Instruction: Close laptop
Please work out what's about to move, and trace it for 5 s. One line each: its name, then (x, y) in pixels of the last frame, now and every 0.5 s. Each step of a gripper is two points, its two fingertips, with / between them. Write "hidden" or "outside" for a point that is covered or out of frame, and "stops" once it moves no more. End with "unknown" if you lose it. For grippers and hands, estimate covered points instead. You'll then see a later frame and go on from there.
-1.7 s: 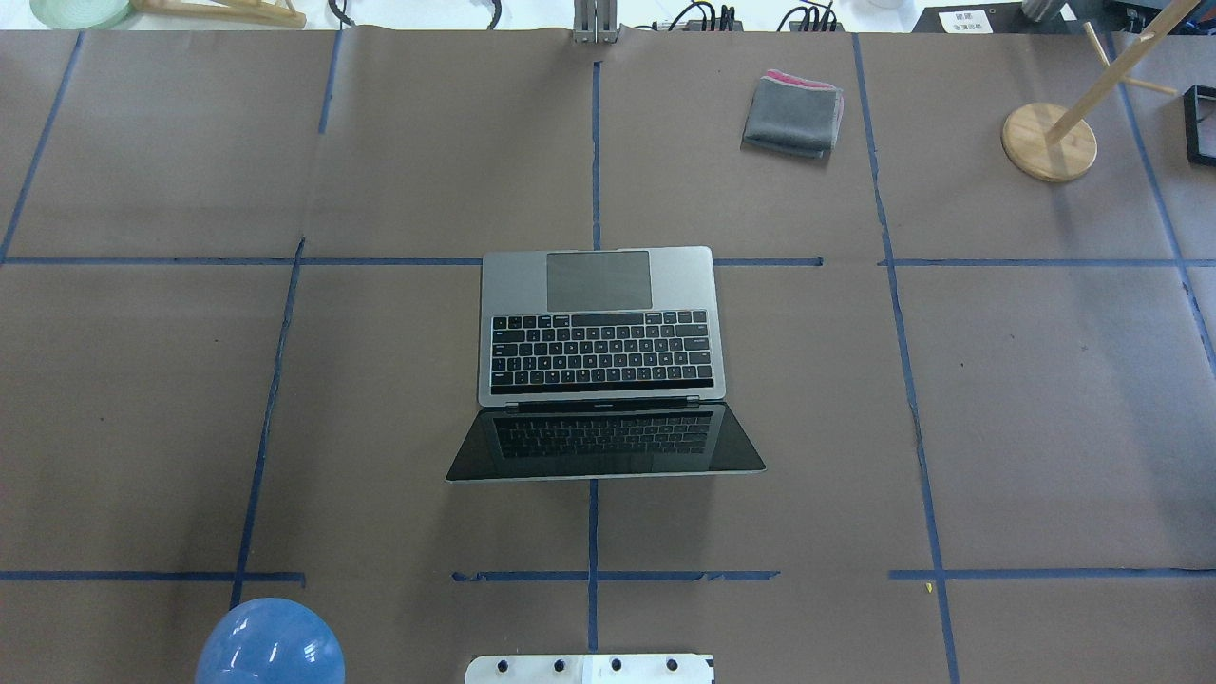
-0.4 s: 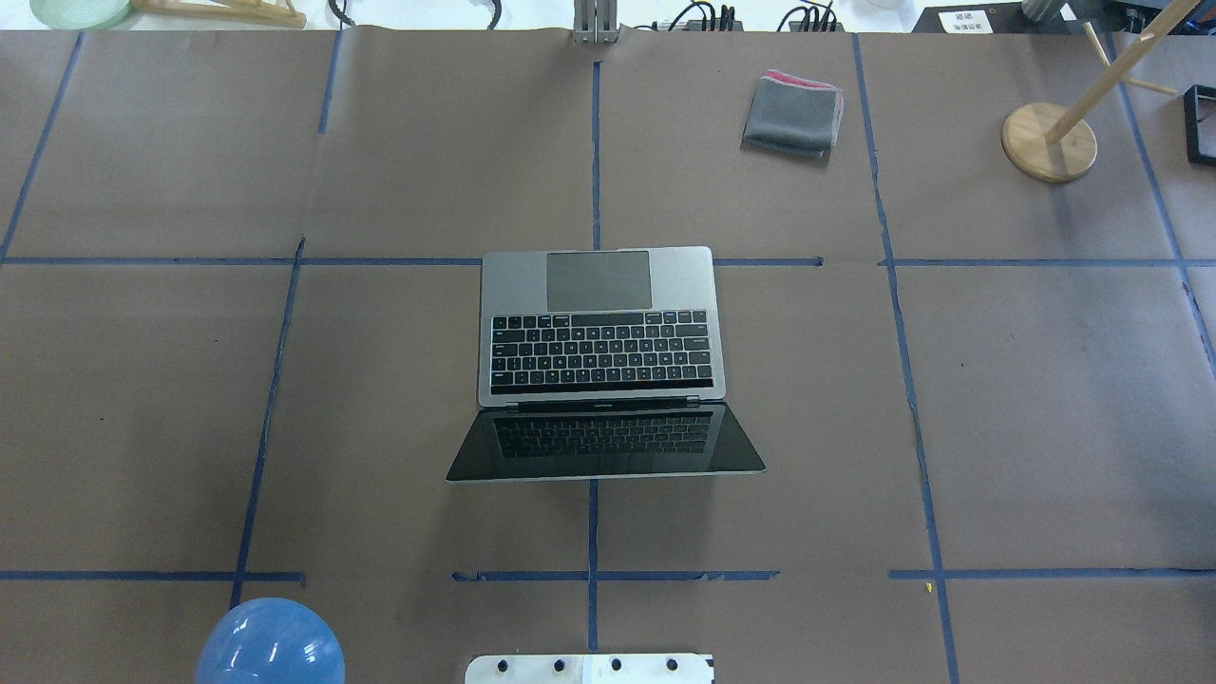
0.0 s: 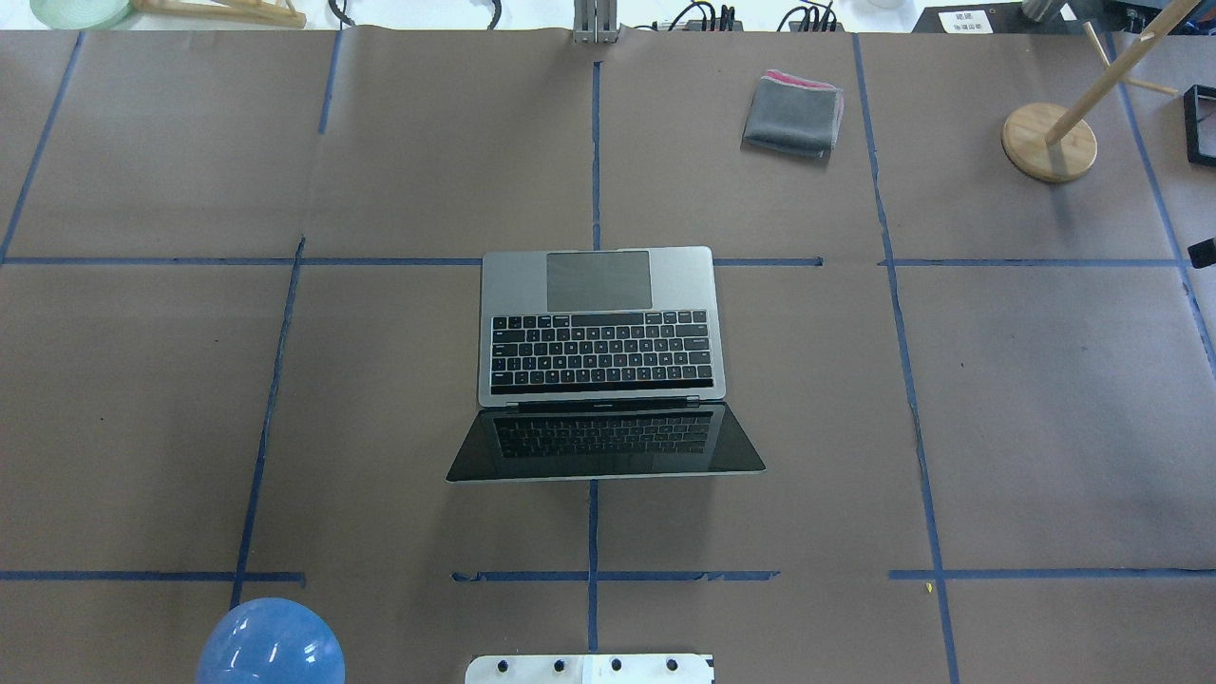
robot's left gripper: outside (23, 260)/(77, 277) (145, 330)/(190, 345) (244, 406)/(286, 424) (300, 462)/(333, 481) (400, 493)/(400, 493) (430, 490)/(430, 490) (447, 511)/(448, 511) (476, 511)/(477, 511) (479, 492)/(479, 492) (479, 484)/(479, 485)
robot's right gripper: (1157, 271)/outside (1035, 338)/(1096, 340) (971, 417)/(1020, 411) (906, 490)/(943, 479) (812, 522)/(830, 518) (773, 527)/(773, 527) (745, 520)/(745, 520) (742, 512)/(742, 512) (747, 497)/(747, 497) (750, 488)/(750, 488) (750, 470)/(750, 470)

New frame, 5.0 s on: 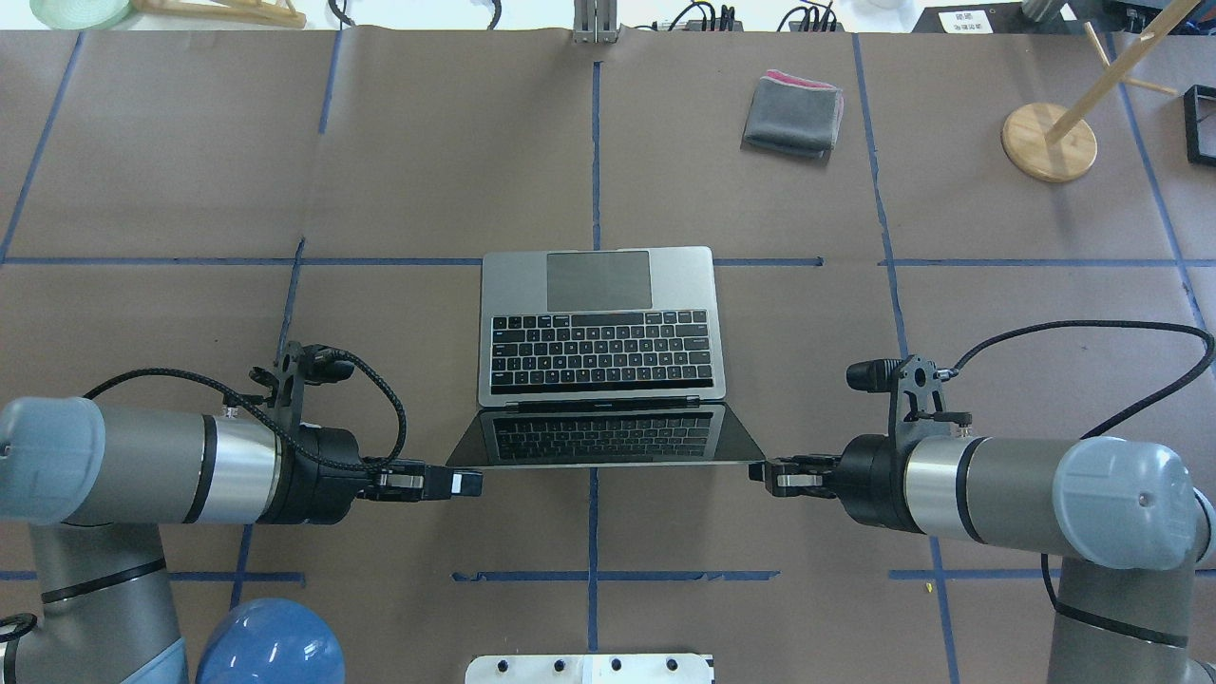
gray laptop: (602, 359) (599, 346) (597, 338) (595, 329) stops
robot's left gripper: (479, 484)/(479, 485) (473, 462)/(473, 462) (465, 440)/(466, 440) (463, 427)/(464, 427) (473, 396)/(474, 396) (468, 363)/(468, 363) (472, 335)/(473, 335) (481, 305)/(481, 305) (490, 271)/(491, 271) (486, 258)/(487, 258) (485, 233)/(487, 233)
robot's right gripper: (750, 470)/(750, 470) (746, 438)/(746, 438) (736, 423)/(736, 423) (736, 420)/(736, 420) (725, 396)/(725, 396) (713, 350)/(713, 350) (700, 311)/(700, 311) (697, 276)/(697, 276) (692, 247)/(692, 247) (686, 244)/(686, 244) (689, 228)/(689, 228)

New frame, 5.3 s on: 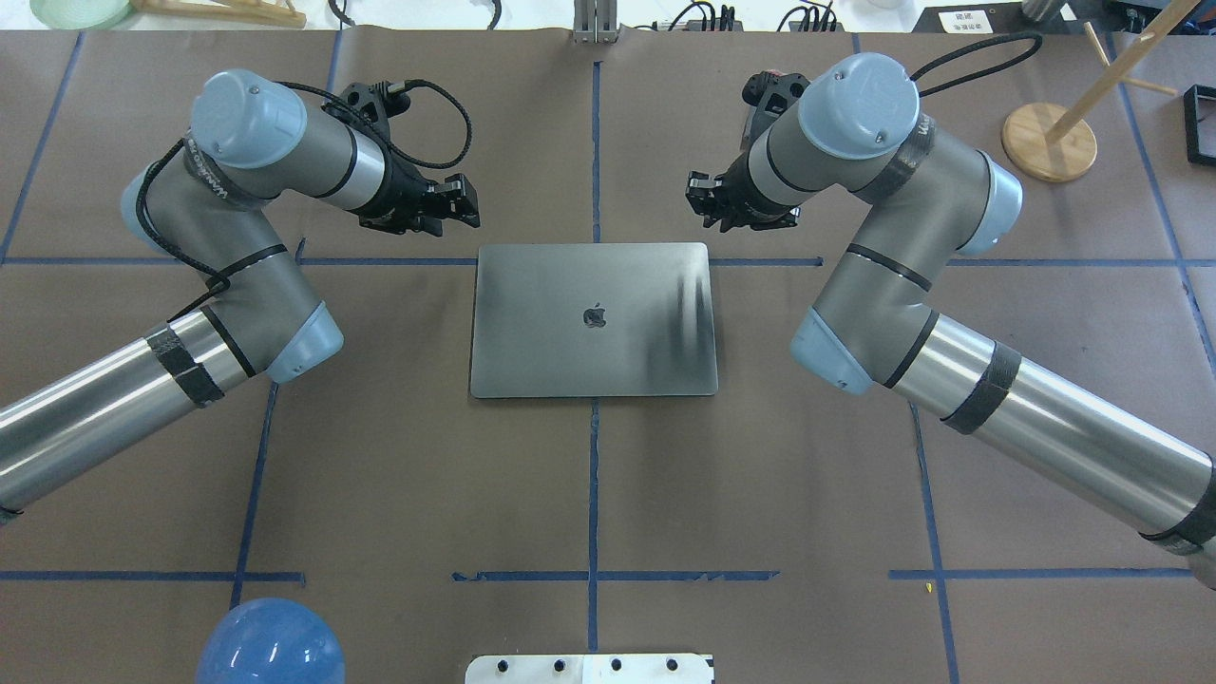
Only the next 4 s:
robot's left gripper: (445, 230)/(474, 224) (306, 217)/(377, 221) (36, 160)/(112, 188) outside outside outside outside stops
robot's right gripper: (707, 222)/(719, 226) (795, 211)/(850, 215) (1020, 193)/(1093, 176) (1214, 251)/outside outside stops

